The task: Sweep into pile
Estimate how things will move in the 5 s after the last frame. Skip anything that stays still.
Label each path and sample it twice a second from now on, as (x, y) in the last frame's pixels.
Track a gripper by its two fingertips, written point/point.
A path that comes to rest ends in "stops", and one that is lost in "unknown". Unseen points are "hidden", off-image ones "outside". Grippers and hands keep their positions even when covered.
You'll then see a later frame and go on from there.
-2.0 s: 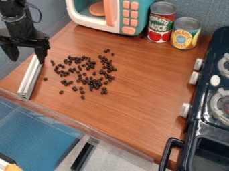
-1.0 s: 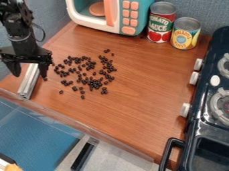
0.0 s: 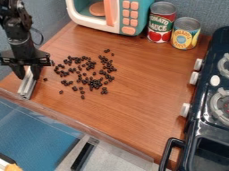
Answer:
silver metal bar: (31, 76) (31, 77) (35, 77) (43, 76) (58, 79) (73, 85) (87, 87) (105, 91) (105, 81) (85, 52) (55, 40)
black beans: (86, 73) (86, 73) (86, 73) (86, 73) (87, 74) (91, 75) (96, 76) (106, 79) (109, 79) stops
black robot gripper: (21, 79)/(36, 80) (23, 80)/(37, 80) (28, 80)/(41, 81) (34, 79)/(48, 80) (50, 81)/(64, 83) (65, 86)/(79, 89) (79, 89)/(94, 91) (98, 92)/(112, 94) (97, 82)/(112, 84) (76, 52)/(91, 54) (46, 39)/(58, 42)

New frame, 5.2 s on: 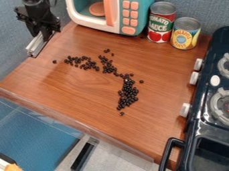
silver metal bar: (43, 39) (44, 45) (45, 51) (55, 55) (65, 59) (78, 59) (93, 61) (107, 67) (117, 76) (121, 81) (107, 68)
black beans: (110, 79) (110, 79) (110, 79) (110, 79) (111, 79) (113, 79) (116, 80) (122, 83) (128, 88) (133, 92) (135, 94)
black robot gripper: (34, 36)/(46, 41) (36, 43)/(46, 48) (37, 49)/(47, 55) (47, 53)/(57, 59) (57, 57)/(68, 62) (70, 57)/(81, 63) (85, 59)/(95, 65) (99, 65)/(109, 71) (108, 74)/(118, 79) (112, 79)/(123, 85) (98, 66)/(109, 73)

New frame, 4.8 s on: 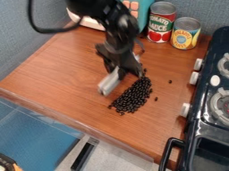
silver metal bar: (120, 74) (88, 59) (83, 52) (86, 49) (106, 55) (124, 63) (127, 66) (130, 70) (132, 70) (116, 66) (88, 63)
black robot gripper: (110, 72)/(121, 79) (80, 57)/(91, 63) (74, 51)/(84, 57) (78, 48)/(87, 54) (98, 53)/(106, 59) (116, 60)/(124, 67) (119, 63)/(127, 70) (122, 68)/(131, 75) (124, 68)/(133, 75) (107, 64)/(117, 71) (79, 62)/(90, 67)

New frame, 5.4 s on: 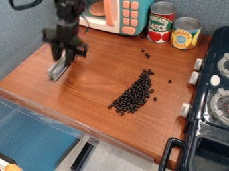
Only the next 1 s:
silver metal bar: (66, 61) (74, 76) (82, 91)
black robot gripper: (56, 60)/(68, 65) (65, 77)/(77, 81) (73, 93)/(87, 97)

